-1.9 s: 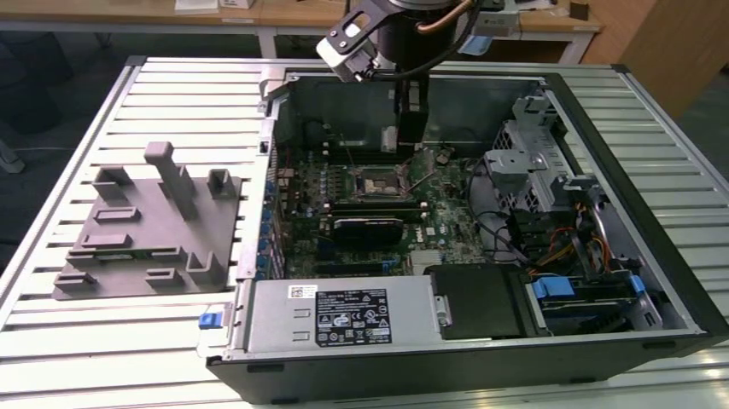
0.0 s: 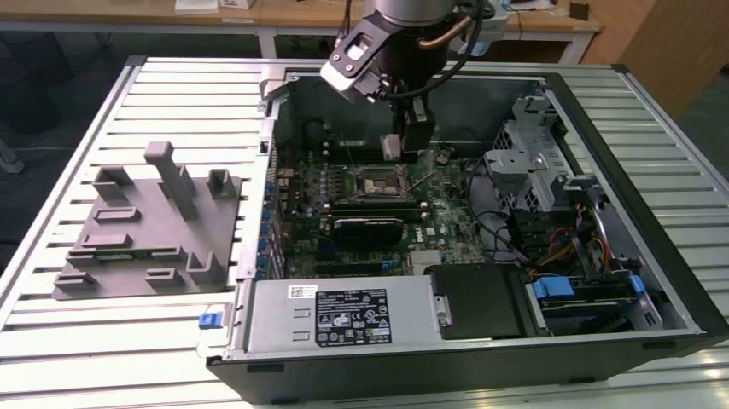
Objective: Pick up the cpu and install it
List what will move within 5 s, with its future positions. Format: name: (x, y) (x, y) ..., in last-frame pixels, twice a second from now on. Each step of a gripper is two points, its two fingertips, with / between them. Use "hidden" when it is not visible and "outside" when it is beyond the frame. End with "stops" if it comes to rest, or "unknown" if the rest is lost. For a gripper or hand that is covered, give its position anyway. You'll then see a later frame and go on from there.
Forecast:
silver square CPU: (402, 148) (400, 148) (399, 148) (397, 149) (395, 151) (393, 154) stops
gripper: (406, 167)/(400, 143) (402, 168)/(396, 144) (400, 167)/(395, 143) (400, 167)/(394, 143) (399, 170)/(393, 146) (398, 173)/(392, 149) stops

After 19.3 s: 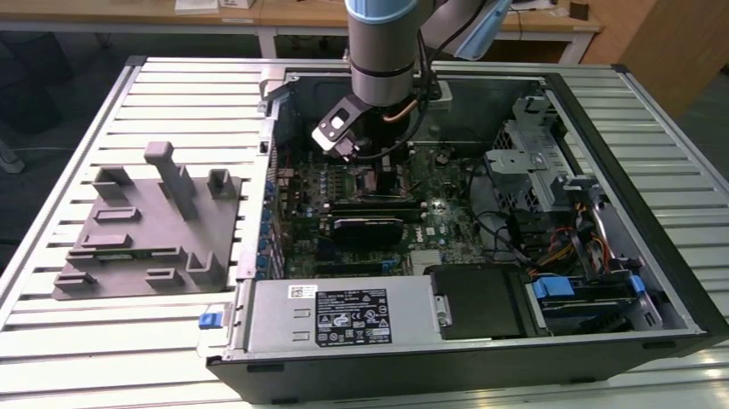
gripper: (381, 198)/(379, 177) (381, 198)/(379, 177) (381, 198)/(379, 177) (381, 199)/(378, 175) (382, 198)/(378, 175) (382, 197)/(379, 174) (382, 195)/(379, 173) (381, 189)/(380, 178) (381, 184)/(381, 182) stops

